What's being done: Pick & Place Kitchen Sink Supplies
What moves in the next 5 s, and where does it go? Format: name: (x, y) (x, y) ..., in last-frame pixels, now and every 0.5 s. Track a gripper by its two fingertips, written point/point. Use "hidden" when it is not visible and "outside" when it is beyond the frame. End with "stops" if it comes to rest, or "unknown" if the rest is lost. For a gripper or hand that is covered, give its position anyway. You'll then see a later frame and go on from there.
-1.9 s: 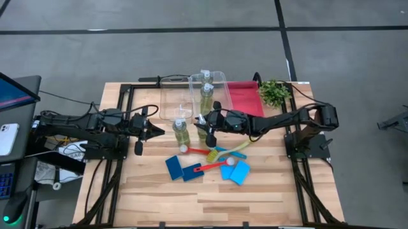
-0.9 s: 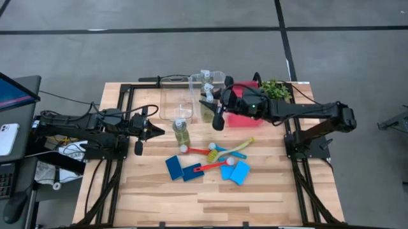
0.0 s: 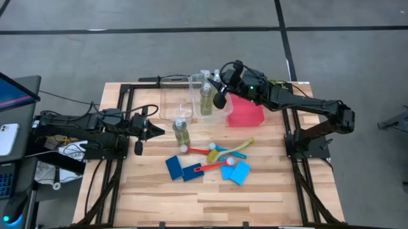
soap pump bottle: (217, 87) (218, 88) (217, 93) (217, 97) stops
right gripper: (211, 73)/(207, 79) (210, 74)/(206, 79) (208, 77)/(204, 82) (207, 81)/(203, 86) (209, 83)/(205, 91) (211, 83)/(206, 93) (214, 83)/(210, 94) (220, 85)/(216, 96) (216, 96)/(211, 108) (215, 123)/(211, 135) (229, 129)/(225, 142)

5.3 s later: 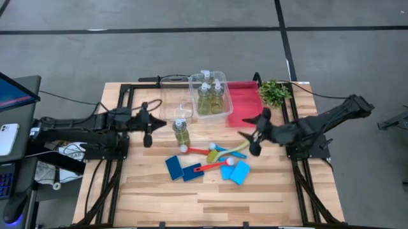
left gripper: (167, 122)/(167, 124) (173, 122)/(173, 124) (175, 119)/(175, 121) (175, 117)/(175, 120) (176, 118)/(176, 123) (179, 118)/(181, 126) (184, 117)/(184, 124) stops

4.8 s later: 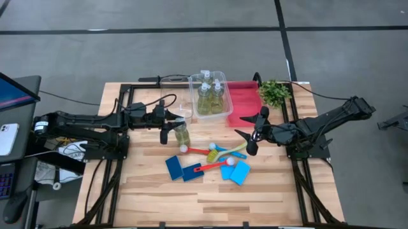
soap pump bottle: (182, 133) (182, 133) (183, 132) (184, 131) (184, 131) (185, 131) (185, 132) (189, 133) (196, 118) (203, 102) (206, 100)
left gripper: (185, 118)/(185, 122) (185, 118)/(185, 122) (185, 116)/(185, 121) (184, 115)/(184, 120) (184, 114)/(184, 120) (184, 114)/(184, 120) (184, 115)/(184, 120) (182, 117)/(183, 122) (183, 100)/(184, 106) (191, 85)/(193, 90) (195, 83)/(197, 88)

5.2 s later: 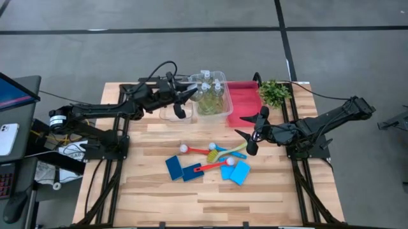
soap pump bottle: (207, 101) (207, 102) (207, 103) (206, 107) stops
left gripper: (196, 83)/(198, 89) (198, 86)/(199, 92) (199, 88)/(201, 94) (202, 92)/(203, 98) (206, 96)/(207, 101) (205, 95)/(206, 100) (205, 94)/(206, 99) (204, 95)/(206, 101) (197, 103)/(199, 110) (186, 116)/(186, 124) (176, 130)/(174, 138)

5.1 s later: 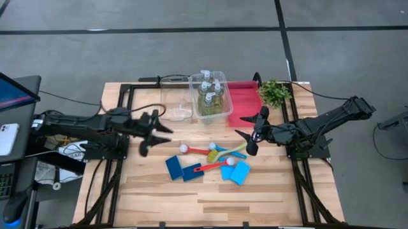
right gripper: (240, 118)/(235, 129) (229, 128)/(226, 140) (219, 136)/(219, 150) (217, 138)/(217, 152) (215, 144)/(216, 158) (214, 143)/(216, 157) (209, 141)/(211, 154) (212, 142)/(214, 155) (216, 144)/(218, 156) (217, 151)/(218, 163) (219, 153)/(221, 165)

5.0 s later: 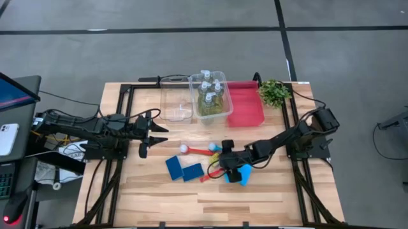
blue dish brush: (228, 153) (228, 152) (227, 152) (225, 151) (223, 151) (231, 128) (240, 106) (252, 90) (252, 97) (247, 103) (242, 109)
right gripper: (219, 153)/(221, 165) (222, 148)/(220, 158) (222, 147)/(220, 156) (221, 148)/(220, 154) (221, 149)/(221, 153) (230, 126)/(229, 129) (239, 102)/(237, 106) (252, 87)/(249, 90) (252, 94)/(249, 96) (248, 99)/(243, 102) (245, 102)/(237, 108)

